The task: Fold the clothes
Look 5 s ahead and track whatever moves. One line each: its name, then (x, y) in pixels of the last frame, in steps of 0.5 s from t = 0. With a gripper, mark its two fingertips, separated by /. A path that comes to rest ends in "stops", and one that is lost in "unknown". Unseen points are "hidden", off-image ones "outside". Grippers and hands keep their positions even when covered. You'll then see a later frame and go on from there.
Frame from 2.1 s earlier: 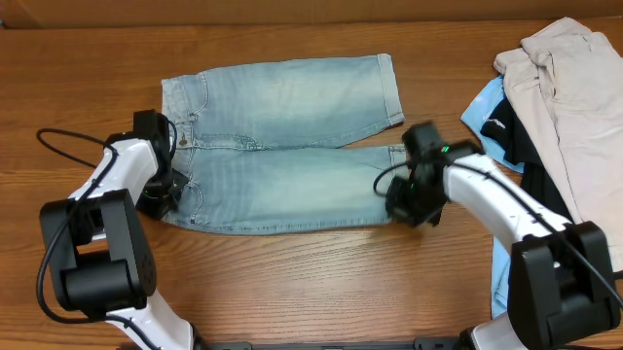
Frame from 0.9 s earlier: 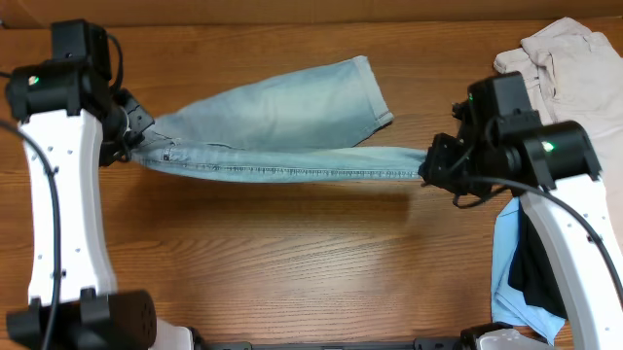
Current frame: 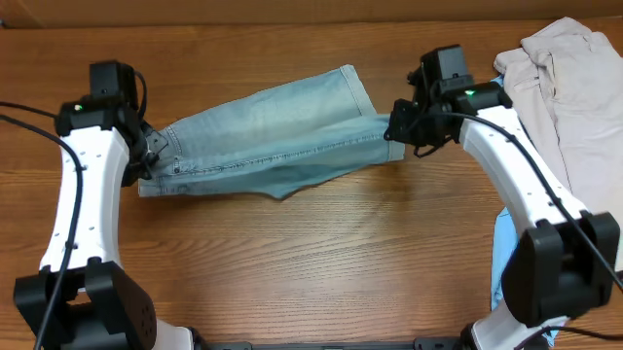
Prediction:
light blue denim shorts: (277, 141) (271, 137) (261, 136) (257, 136) (257, 136) (257, 136) (257, 136) (257, 136) (272, 140) (305, 153) (305, 153)
robot's left gripper: (141, 164)/(141, 164) (144, 167)/(147, 163) (117, 158)/(152, 123) (131, 139)/(175, 110) (149, 155)/(190, 130) (155, 157)/(196, 132) (155, 156)/(196, 132) (155, 156)/(196, 132) (155, 160)/(196, 135) (155, 159)/(196, 136) (155, 154)/(196, 132)
robot's right gripper: (392, 130)/(395, 131) (367, 87)/(376, 87) (340, 97)/(380, 99) (354, 110)/(386, 111) (357, 128)/(381, 127) (380, 138)/(383, 138) (373, 138)/(373, 138) (369, 122)/(369, 122) (386, 152)/(386, 152) (416, 178)/(419, 179) (404, 131)/(432, 141)

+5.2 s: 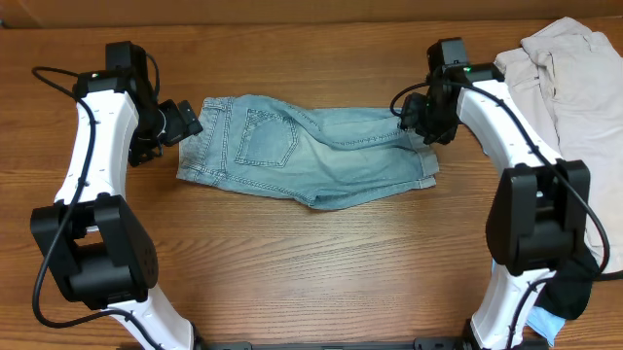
light blue denim shorts: (305, 153) (305, 153) (305, 153) (305, 153) (305, 153) (302, 153) (298, 152) (336, 146) (314, 140) (297, 145) (294, 147)
robot's right gripper: (402, 126)/(425, 134) (411, 126)/(419, 129) (412, 116)/(412, 116) (407, 115)/(418, 120) (427, 135)/(458, 153) (409, 155)/(428, 165) (411, 169)/(412, 169) (454, 123)/(455, 123) (344, 99)/(345, 99) (258, 144)/(259, 143) (251, 151)/(281, 143)

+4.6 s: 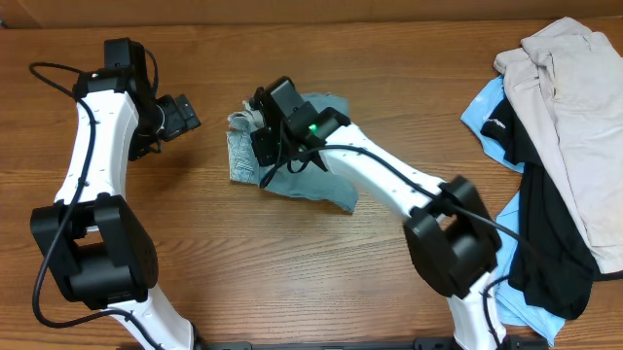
light blue denim shorts: (294, 147) (294, 147) (294, 148) (294, 148) (296, 147) (263, 112) (218, 90) (172, 73) (138, 66) (127, 71) (123, 75)
robot's left gripper: (151, 147)/(192, 125) (152, 148)/(193, 126) (205, 152)/(247, 141) (224, 155)/(264, 148) (248, 151)/(255, 149) (225, 127)/(229, 124) (93, 125)/(92, 121) (127, 106)/(127, 100) (130, 106)/(130, 101) (111, 122)/(107, 102) (94, 112)/(100, 68)
robot's right gripper: (261, 147)/(262, 146) (255, 138)/(291, 131) (365, 81)/(409, 92) (371, 84)/(415, 96) stops

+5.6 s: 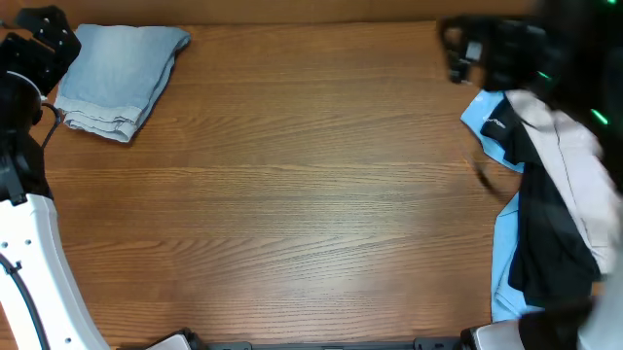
robot's left gripper: (23, 57)/(57, 14) (58, 102)/(89, 58) (67, 115)/(97, 71) (67, 116)/(97, 71) (67, 116)/(97, 71) (67, 116)/(98, 71) (67, 116)/(98, 71) (67, 116)/(98, 71) (84, 116)/(118, 74) (163, 162)/(203, 142) (177, 205)/(215, 192)
robot's right gripper: (453, 31)/(524, 26) (523, 80)/(610, 69) (568, 65)/outside (527, 105)/(602, 110) (465, 174)/(520, 172) (445, 197)/(495, 193) stops

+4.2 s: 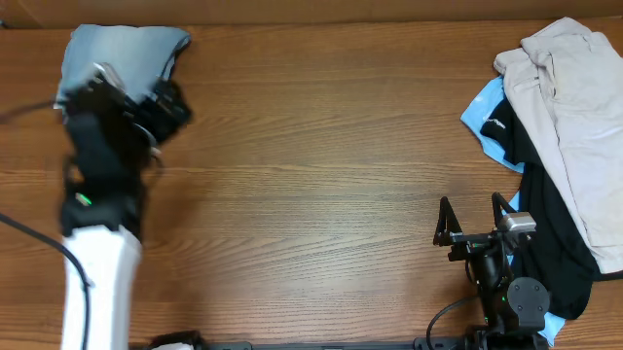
robot's left gripper: (135, 115)/(175, 85) (172, 186)/(211, 171) (175, 207)/(214, 196) (174, 209)/(222, 207) (168, 203)/(220, 206) stops

